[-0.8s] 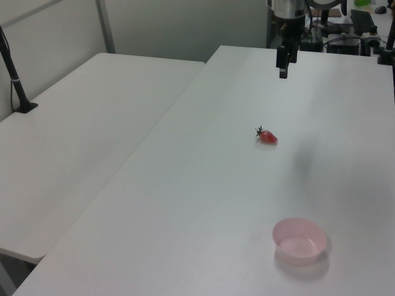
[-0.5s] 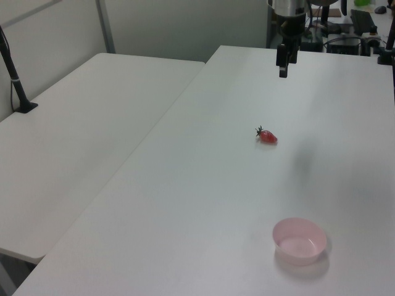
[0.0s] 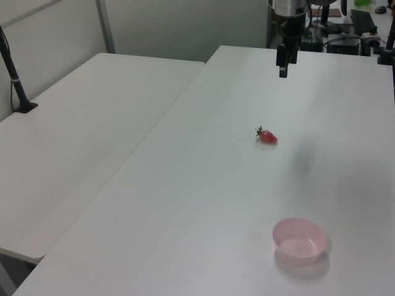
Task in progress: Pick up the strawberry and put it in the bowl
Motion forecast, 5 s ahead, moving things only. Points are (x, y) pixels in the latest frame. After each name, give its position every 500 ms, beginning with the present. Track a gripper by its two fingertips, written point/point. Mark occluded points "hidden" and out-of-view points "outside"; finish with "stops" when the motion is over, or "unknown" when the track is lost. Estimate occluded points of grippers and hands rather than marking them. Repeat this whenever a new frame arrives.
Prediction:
red strawberry: (267, 136) (267, 136) (267, 136) (267, 137) (266, 127) (268, 94) (271, 101) (282, 157) (298, 212) (308, 249) (309, 248)
gripper: (292, 64)/(283, 77) (274, 92)/(266, 105) (267, 123)/(258, 137) (270, 135)/(264, 145) (269, 135)/(265, 141) (270, 85)/(268, 91) (269, 94)/(268, 101) (282, 156)/(286, 167) (292, 210)/(297, 224) (288, 221)/(297, 249) (293, 112)/(291, 133)

